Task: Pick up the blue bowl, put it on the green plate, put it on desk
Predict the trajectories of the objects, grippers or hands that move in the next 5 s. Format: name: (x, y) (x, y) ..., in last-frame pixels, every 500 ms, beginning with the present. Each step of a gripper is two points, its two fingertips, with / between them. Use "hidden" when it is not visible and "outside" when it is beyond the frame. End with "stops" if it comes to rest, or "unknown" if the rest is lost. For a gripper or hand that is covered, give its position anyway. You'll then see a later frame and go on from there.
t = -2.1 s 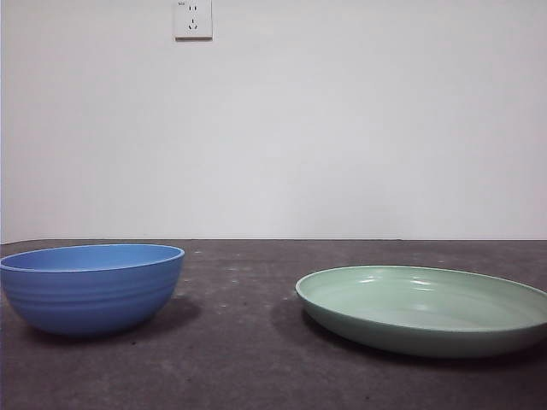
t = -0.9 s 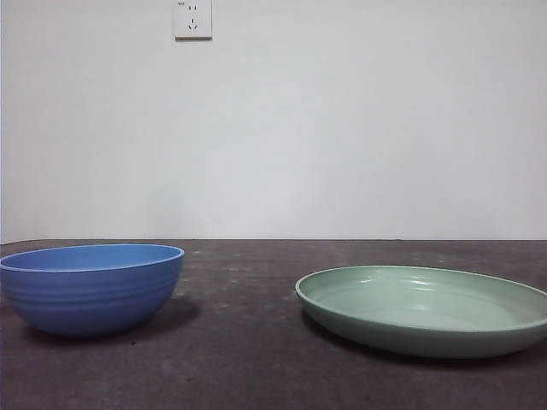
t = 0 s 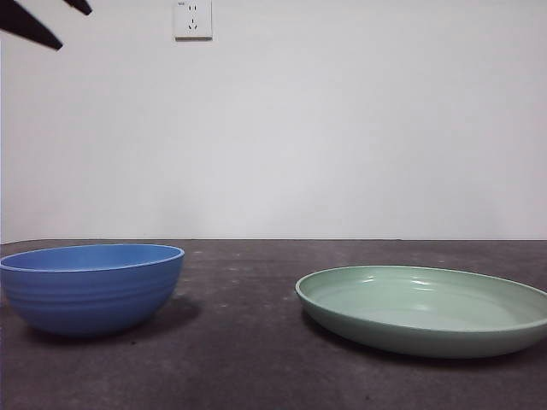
blue bowl: (91, 289) (91, 289) (91, 289) (90, 288) (118, 274) (293, 213) (412, 248) (408, 276) (403, 280) stops
left gripper: (60, 47)/(90, 13) (49, 63)/(110, 1) (26, 171)/(100, 126) (10, 268)/(72, 255) (54, 271)/(65, 269) (229, 211)/(239, 210) (339, 248)/(348, 246) (328, 261)/(350, 257) (290, 184)/(378, 169) (242, 3)/(329, 0) outside
right gripper: outside (530, 26)/(545, 68) (530, 26)/(545, 68) (530, 27)/(545, 69) (532, 29)/(545, 72) outside (530, 8)/(545, 50) (530, 8)/(545, 50) (530, 8)/(545, 50) (532, 9)/(545, 51) (543, 21)/(545, 62)

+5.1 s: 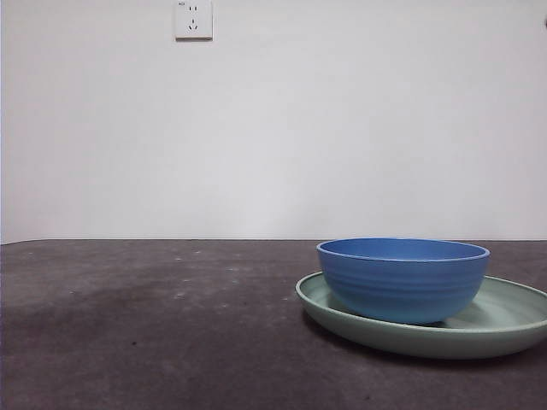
blue bowl: (403, 280) (403, 280) (403, 280) (403, 280) (375, 234) (280, 230) (218, 258) (224, 272) stops
green plate: (426, 311) (426, 311) (426, 311) (426, 311) (398, 260) (299, 256) (234, 287) (238, 302) stops
right gripper: (545, 24)/(545, 64) (509, 244)/(545, 255) (498, 274)/(538, 279) (495, 301)/(517, 303) (468, 254)/(478, 256) (379, 246)/(389, 249) (320, 269)/(339, 274) (326, 211)/(368, 230) (328, 138)/(387, 169) outside outside

